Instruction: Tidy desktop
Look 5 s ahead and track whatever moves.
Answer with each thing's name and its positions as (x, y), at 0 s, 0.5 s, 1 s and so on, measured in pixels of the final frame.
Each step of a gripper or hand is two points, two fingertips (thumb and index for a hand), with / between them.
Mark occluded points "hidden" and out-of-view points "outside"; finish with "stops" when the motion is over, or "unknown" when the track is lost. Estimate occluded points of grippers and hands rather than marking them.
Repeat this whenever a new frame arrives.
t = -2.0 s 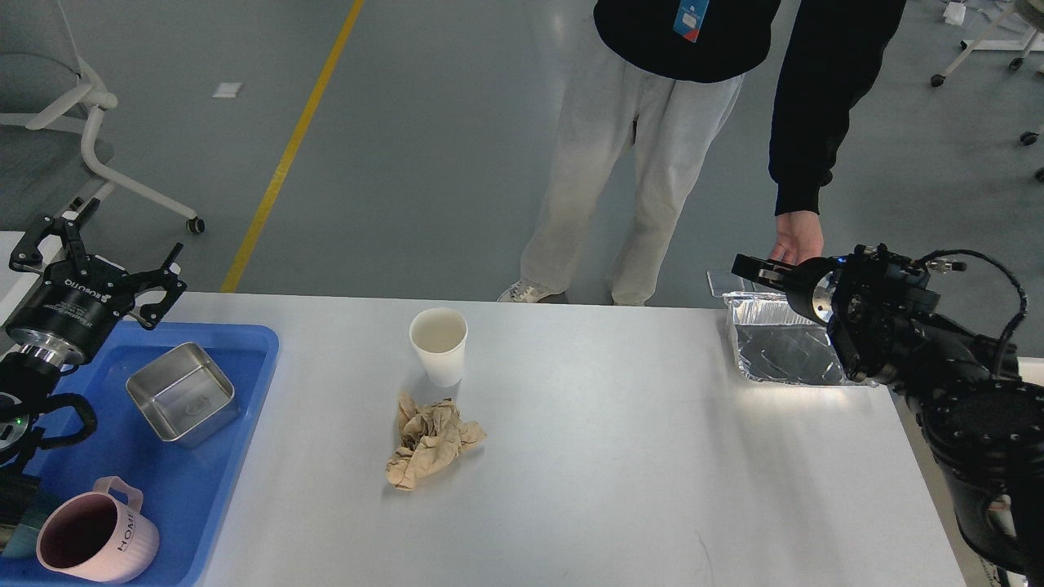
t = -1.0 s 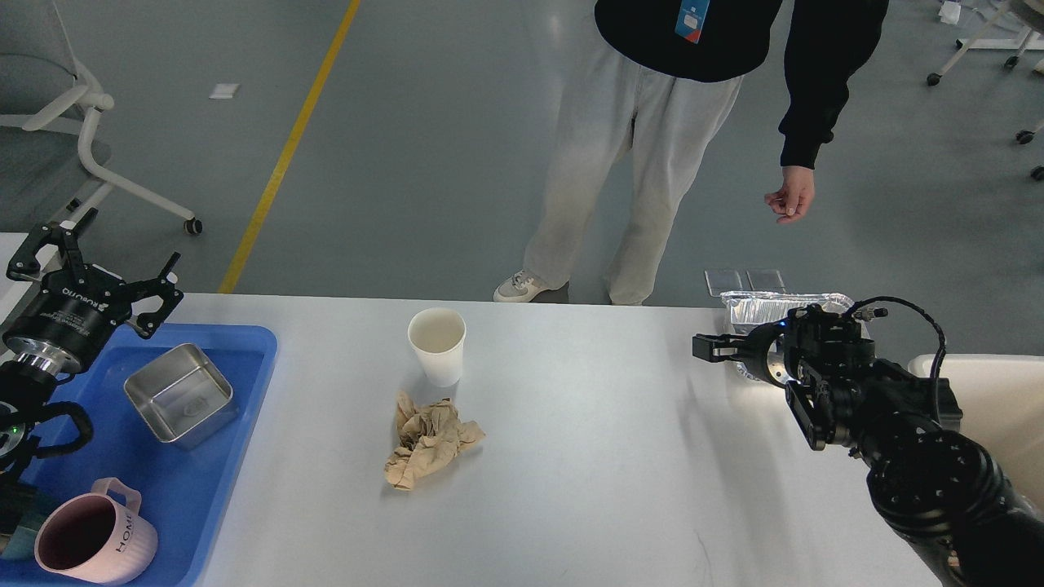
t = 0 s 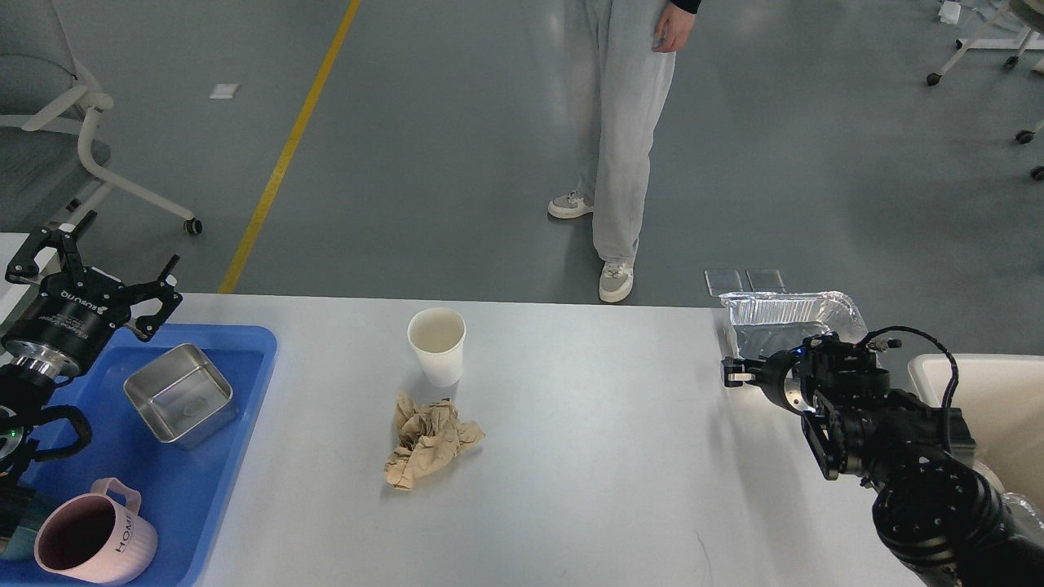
aluminium foil tray: (794, 333) (791, 327) (787, 307) (796, 272) (827, 240) (774, 204) (709, 195) (696, 179) (775, 187) (744, 189) (699, 168)
hand on the right: (657, 38)/(656, 52) (674, 27)/(671, 41) (688, 37)/(686, 52) (706, 62)/(706, 77) (710, 80)/(710, 94) (711, 88)/(710, 101) (712, 91)/(710, 104) (713, 88)/(712, 103) (712, 92)/(713, 107) (708, 94)/(712, 110) (639, 106)/(638, 128)
robot's left gripper: (104, 215)/(177, 255) (104, 216)/(177, 256) (105, 218)/(178, 258) (109, 220)/(181, 260) (110, 221)/(182, 261) (113, 221)/(184, 263) (113, 225)/(183, 267) (116, 232)/(185, 274) (114, 233)/(183, 276) (109, 231)/(177, 275) (136, 232)/(199, 279)
robot's right gripper: (727, 361)/(756, 360) (740, 362)/(740, 362) (729, 360)/(729, 360) (744, 316)/(744, 316) (796, 261)/(796, 261) (774, 175)/(774, 175) (693, 201)/(693, 201) (684, 158)/(684, 158) (784, 165)/(784, 165) (757, 152)/(757, 152) (703, 131)/(703, 131)

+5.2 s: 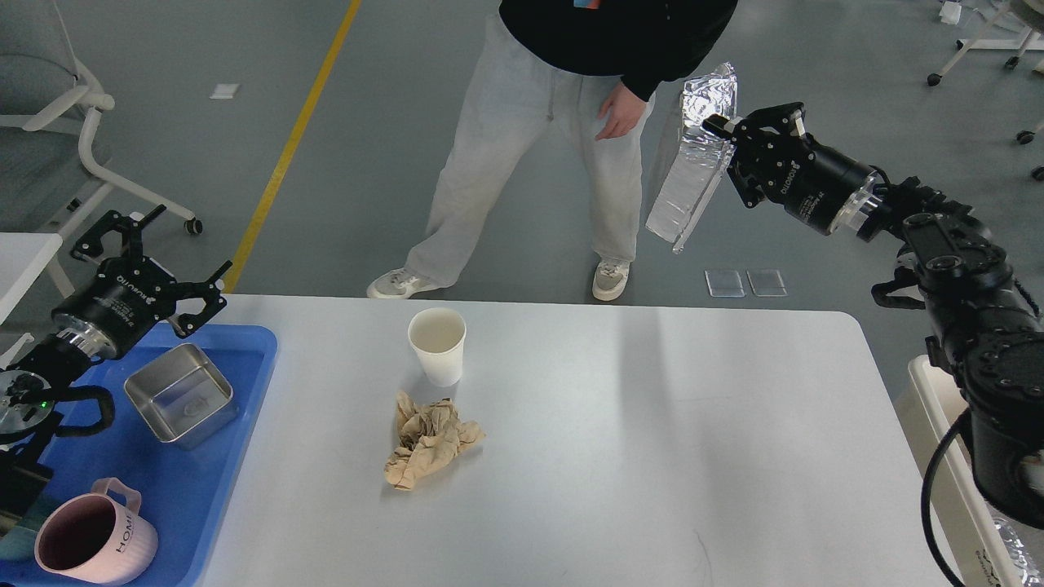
aluminium foil tray: (693, 157) (684, 148) (690, 150) (701, 162) (690, 196) (729, 202) (736, 216) (745, 283) (799, 312) (749, 355) (712, 410)
hand on the left: outside outside outside outside outside outside (176, 80)/(179, 98) (207, 77)/(212, 95) (217, 78)/(222, 96) stops
hand on the right: (600, 113)/(597, 137) (368, 124)/(376, 148) (101, 106)/(93, 139) outside outside outside (393, 114)/(406, 130) (393, 104)/(404, 120) stops
robot's right gripper: (699, 118)/(699, 118) (693, 105)/(693, 105) (700, 108)/(700, 108) (713, 116)/(713, 116) (687, 162)/(687, 162) (745, 140)/(745, 140) (725, 187)/(725, 187) (747, 297)/(747, 297) (791, 377)/(791, 377) (752, 410)/(752, 410) (709, 461)/(709, 461)

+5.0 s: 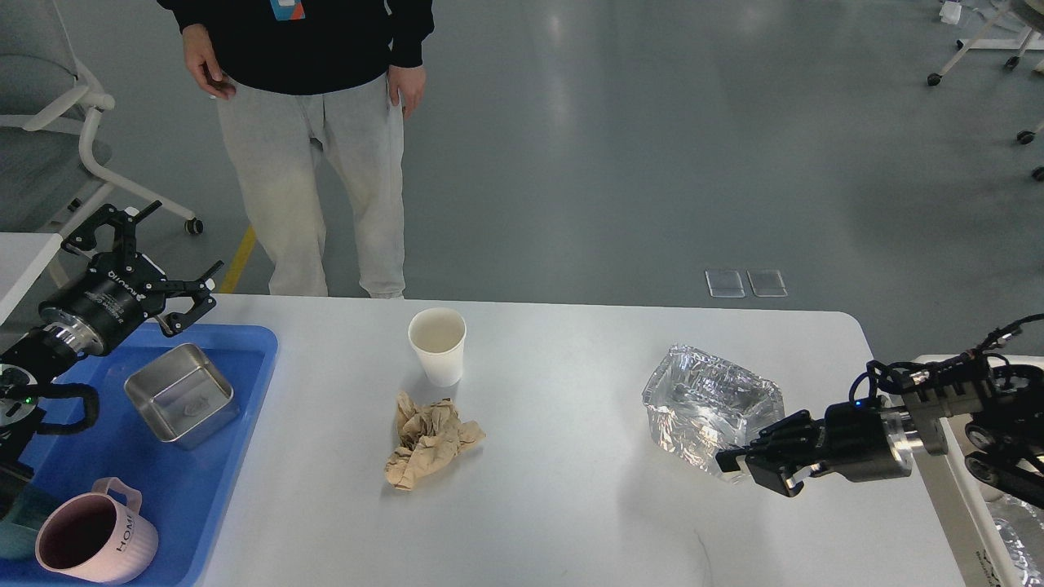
aluminium foil tray: (711, 409) (724, 431) (716, 444) (715, 447) (715, 447) (715, 447) (715, 447) (715, 447) (714, 447) (711, 444) (703, 429)
hand on the left: (222, 78)/(227, 96) (224, 75)/(230, 95) (225, 75)/(231, 95) (222, 79)/(227, 97) (215, 62)/(217, 86) outside (227, 2)/(222, 10) stops
hand on the right: (393, 103)/(405, 119) (395, 103)/(406, 119) (395, 105)/(405, 122) (389, 107)/(399, 122) (395, 78)/(405, 101) outside outside outside outside outside outside
robot's left gripper: (167, 207)/(221, 261) (163, 206)/(217, 260) (163, 206)/(218, 260) (159, 203)/(214, 257) (160, 203)/(216, 257) (157, 206)/(213, 260) (147, 216)/(204, 268) (141, 221)/(199, 272) (134, 226)/(193, 277) stops
robot's right gripper: (709, 460)/(709, 460) (718, 493)/(726, 479) (723, 480)/(743, 443) (851, 355)/(890, 347) (1004, 243)/outside (896, 237)/(944, 230) (789, 340)/(831, 316) (758, 385)/(795, 356) (736, 404)/(756, 389) (752, 404)/(752, 404) (774, 413)/(774, 413)

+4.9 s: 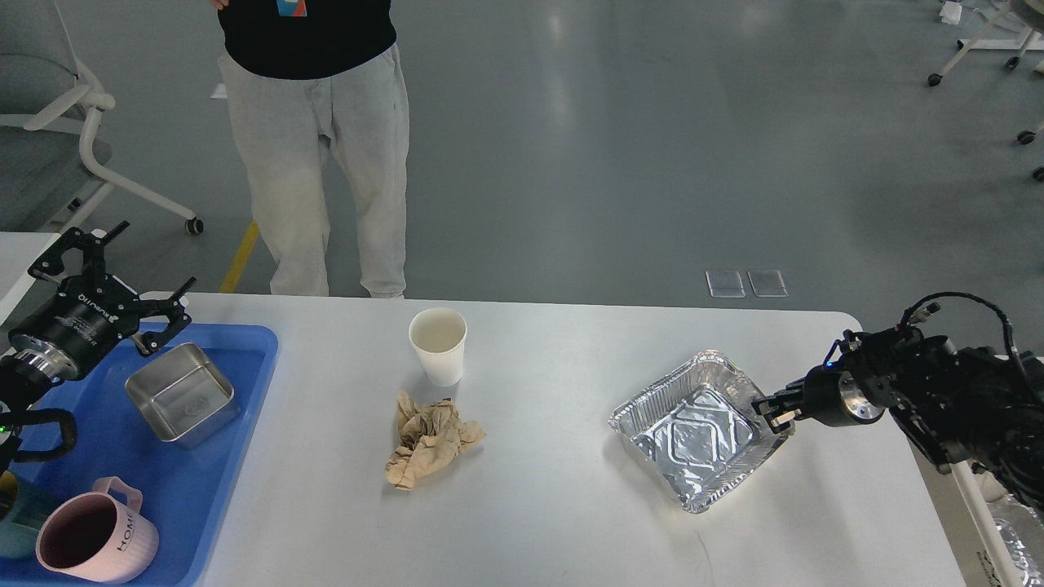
aluminium foil tray: (701, 430) (710, 423) (707, 381) (703, 331) (705, 302) (727, 259) (752, 242) (763, 300) (742, 358) (679, 416) (669, 427)
robot's left gripper: (135, 227)/(194, 278) (137, 228)/(196, 278) (136, 227)/(195, 278) (134, 227)/(193, 278) (135, 229)/(194, 279) (139, 231)/(197, 281) (141, 232)/(199, 283) (146, 235)/(203, 286) (160, 250)/(212, 302) (156, 255)/(205, 308) (139, 233)/(183, 287)
robot's right gripper: (759, 410)/(759, 410) (771, 412)/(771, 412) (750, 415)/(750, 415) (756, 366)/(756, 366) (753, 328)/(753, 328) (763, 310)/(763, 310) (794, 271)/(794, 271) (821, 332)/(821, 332) (827, 376)/(827, 376) (743, 424)/(743, 424) (733, 429)/(733, 429)

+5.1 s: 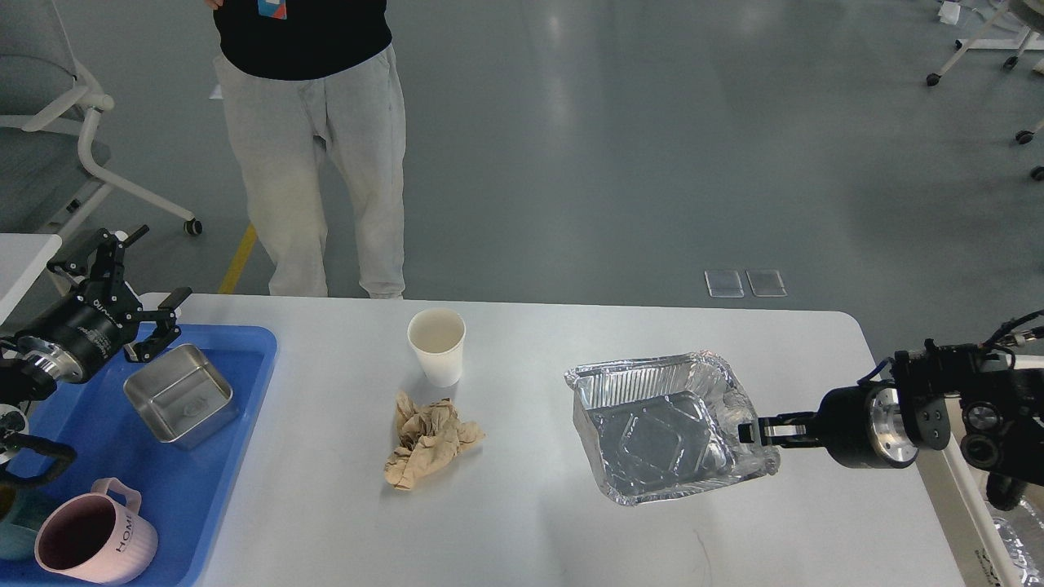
aluminium foil tray: (669, 427) (669, 429) (670, 429) (674, 426) (682, 426) (687, 431) stops
white paper cup: (439, 346) (439, 346) (439, 346) (439, 346) (439, 346) (439, 346) (439, 346) (440, 346) (440, 355) (387, 275) (334, 175)
hand on the right: outside outside outside outside (288, 0)/(272, 3) (143, 0)/(130, 3) outside outside outside outside outside
robot's left gripper: (149, 230)/(190, 285) (172, 254)/(152, 303) (103, 299)/(59, 348) (43, 258)/outside (259, 286)/(209, 314) (398, 292)/(353, 314) (421, 322)/(386, 334) (428, 338)/(414, 343) (414, 351)/(414, 351) (353, 303)/(353, 303) (283, 171)/(282, 171)
robot's right gripper: (733, 430)/(733, 430) (734, 431)/(734, 431) (735, 430)/(735, 430) (738, 428)/(738, 428) (745, 427)/(745, 427) (751, 437)/(751, 437) stops

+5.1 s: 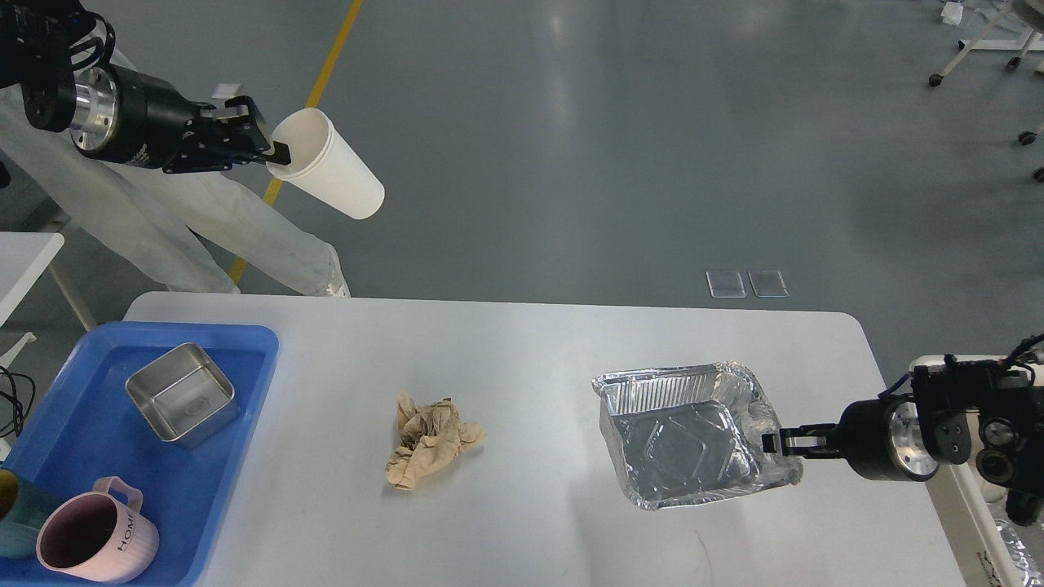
white paper cup: (328, 163) (578, 248) (714, 341) (695, 370) (699, 398) (710, 400) (707, 401) (703, 405) (705, 410) (705, 414) (705, 419)
hand on the left: outside outside (20, 7)/(18, 24) (114, 10)/(113, 28) (130, 3)/(127, 20) stops
hand on the right: outside (16, 2)/(0, 13) (166, 0)/(154, 2) outside outside outside outside outside outside outside outside
robot's left gripper: (286, 153)/(285, 154) (522, 194)/(521, 194) (683, 307)/(681, 307) (667, 338)/(659, 337) (677, 348)/(635, 342) (636, 279)/(581, 288) (419, 249)/(374, 267) (241, 242)/(204, 275) (235, 253)/(219, 298) (174, 282)/(141, 324) (272, 334)/(234, 366)

